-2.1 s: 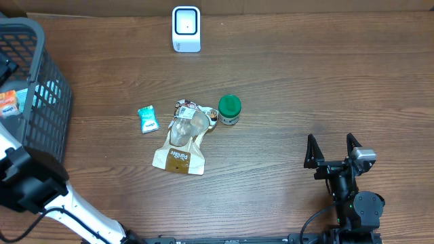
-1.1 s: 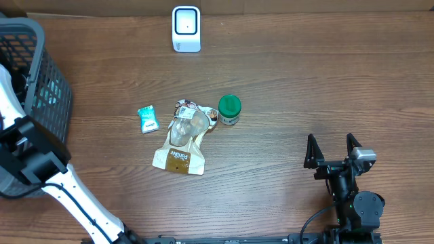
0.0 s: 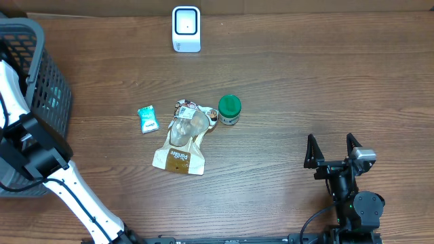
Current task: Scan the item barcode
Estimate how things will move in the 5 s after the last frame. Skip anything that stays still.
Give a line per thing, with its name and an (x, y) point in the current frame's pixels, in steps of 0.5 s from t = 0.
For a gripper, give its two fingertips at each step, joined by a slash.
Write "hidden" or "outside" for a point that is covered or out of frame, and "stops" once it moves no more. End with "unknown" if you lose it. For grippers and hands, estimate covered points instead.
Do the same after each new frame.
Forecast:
large teal wipes packet: (38, 96) (26, 87) (23, 99) (40, 139) (40, 139) (40, 139) (40, 139) (40, 139) (34, 134) (18, 123) (24, 98)
robot's left gripper: (45, 105)/(45, 105) (10, 84)/(10, 84) outside outside/(21, 45) outside outside/(14, 94) (18, 149)/(35, 121) (30, 151)/(43, 128) (33, 144)/(41, 130) (22, 133)/(28, 123) outside

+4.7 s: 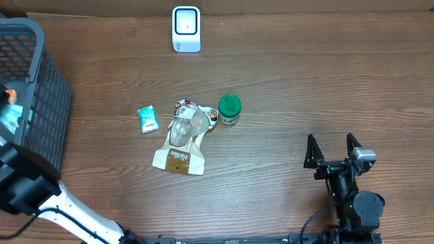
large teal wipes packet: (12, 118) (33, 84) (95, 90) (162, 114) (163, 120) stops
robot's left gripper: outside/(5, 104) outside (118, 77)/(129, 74) (162, 107)/(171, 107) (156, 112)/(181, 110) (129, 61)/(167, 56) outside/(2, 32) outside outside/(9, 89) outside/(20, 101) (6, 111)/(13, 108)

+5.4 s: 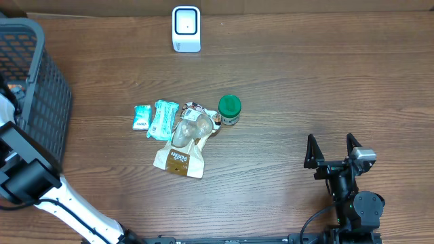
large teal wipes packet: (163, 120) (163, 120) (163, 120) (163, 120) (163, 120) (163, 120) (163, 120) (166, 120) (180, 122) (188, 124) (188, 124)
small orange tissue pack: (10, 96) (1, 9) (153, 59) (174, 86) (191, 108) hidden hidden hidden hidden hidden hidden
small teal tissue pack: (142, 117) (142, 117) (142, 117) hidden hidden (142, 117) (141, 117) (148, 115) (164, 112) (172, 112) (172, 112)
beige and brown pouch with clear window: (187, 140) (187, 140) (187, 140) (187, 140) (187, 140) (187, 140) (187, 140) (187, 140) (194, 148) (198, 154) (198, 154)
robot's left gripper: (13, 107)/(14, 106) outside (149, 83)/(150, 82) (181, 110)/(182, 110) (178, 120)/(179, 120) (139, 116)/(140, 115) (118, 125)/(119, 124) (128, 131)/(129, 131) (156, 127)/(156, 127) (134, 137)/(164, 128) (116, 85)/(153, 78)

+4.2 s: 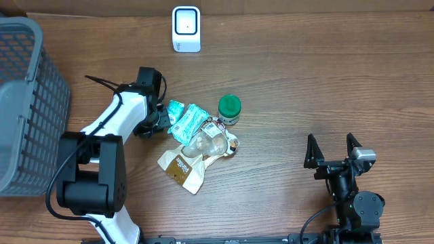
robot's left gripper: (154, 131)/(156, 130) (130, 116)/(162, 108) (86, 69)/(126, 60) (45, 67)/(86, 56) stops
robot's right gripper: (311, 137)/(346, 135) (311, 137)/(346, 135) (311, 137)/(346, 135) (311, 137)/(346, 135) (311, 137)/(346, 135) (311, 137)/(346, 135) (311, 137)/(346, 135) (312, 137)/(346, 135) (304, 140)/(337, 134) (295, 116)/(326, 108) (257, 84)/(285, 68)

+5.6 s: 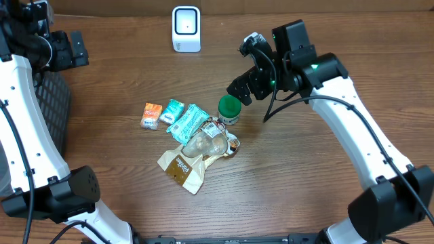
jar with green lid: (229, 110) (229, 110) (229, 110) (229, 110) (229, 110) (228, 109) (229, 100) (223, 79) (213, 56) (200, 33) (188, 9)
robot's right gripper: (230, 91)/(253, 72) (215, 108)/(235, 85) (219, 116)/(236, 97) (217, 112)/(233, 94) (219, 112)/(232, 97) (219, 109)/(231, 99) (224, 92)/(239, 88) (228, 58)/(231, 61) (224, 57)/(230, 60) (184, 32)/(200, 21) (181, 17)/(195, 2)

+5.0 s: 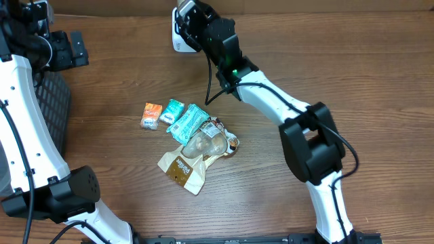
jar with green lid: (188, 9) (189, 10) (190, 10) (199, 17) (243, 49) (287, 81) (303, 98) stops
robot's right gripper: (181, 17)/(195, 2) (186, 23)/(195, 8) (189, 23)/(195, 8) (182, 24)/(191, 9) (222, 22)/(241, 10) (288, 71)/(307, 68) (294, 88)/(310, 87) (289, 95)/(318, 94) (270, 72)/(294, 81) (224, 126)/(246, 133) (202, 147)/(224, 155)

